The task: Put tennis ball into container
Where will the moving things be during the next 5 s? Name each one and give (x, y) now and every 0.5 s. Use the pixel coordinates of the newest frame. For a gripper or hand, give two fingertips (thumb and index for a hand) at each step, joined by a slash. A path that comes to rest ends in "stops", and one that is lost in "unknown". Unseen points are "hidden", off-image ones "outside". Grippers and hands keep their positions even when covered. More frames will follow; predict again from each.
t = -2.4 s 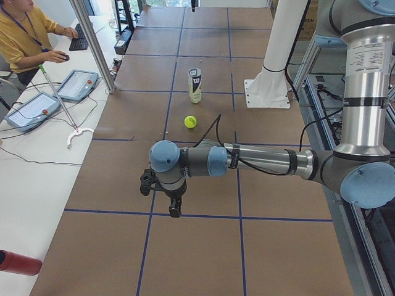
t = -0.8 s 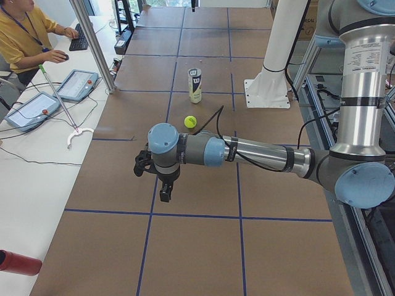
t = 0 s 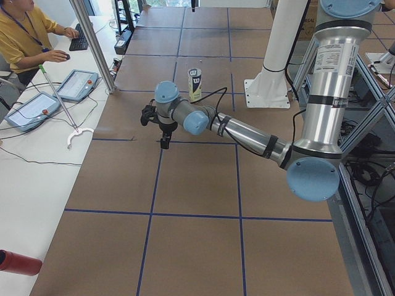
yellow tennis ball: hidden (190, 122) (190, 122) (190, 122) (190, 122) (190, 122) (190, 122) (188, 110) (187, 93) (192, 74) (194, 67)
hand on the right: (73, 38)/(78, 37) (72, 37)/(78, 36) (64, 33)/(68, 32) (51, 28)/(52, 26) (37, 23)/(35, 19) (35, 23)/(32, 19) (36, 24)/(33, 20) (34, 21)/(32, 17) (33, 18)/(31, 12) (32, 19)/(30, 14) (33, 22)/(32, 17)
robot's left gripper: (167, 148)/(172, 132) (175, 126)/(177, 112) (184, 121)/(184, 109) (186, 126)/(185, 114) (190, 128)/(190, 116) (191, 128)/(191, 117) (191, 127)/(191, 119) (188, 118)/(188, 110) (189, 97)/(188, 89) (195, 80)/(192, 72) (197, 72)/(194, 65)

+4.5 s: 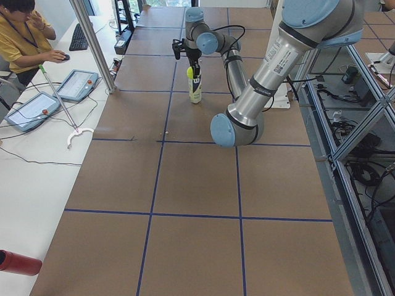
hand on the right: (31, 19)/(30, 14) (33, 22)/(32, 17) (39, 30)/(39, 28) (45, 38)/(46, 39) (51, 46)/(53, 49) stops
robot's left gripper: (195, 79)/(192, 71) (197, 72)/(194, 65) (197, 71)/(194, 64) (195, 72)/(192, 65) (195, 73)/(192, 66) (195, 74)/(192, 66) (195, 74)/(192, 65) (178, 85)/(177, 75) (155, 116)/(159, 104) (151, 172)/(158, 155) (156, 209)/(162, 188)

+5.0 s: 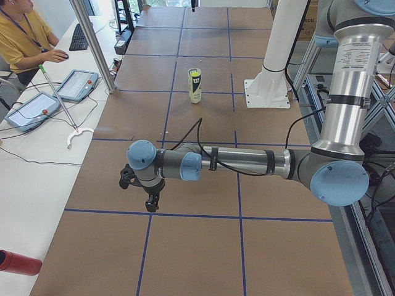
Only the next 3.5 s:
robot's left gripper: (156, 208)/(163, 187) (156, 216)/(162, 193) (155, 215)/(162, 193) (159, 221)/(165, 198) (164, 220)/(169, 197) stops

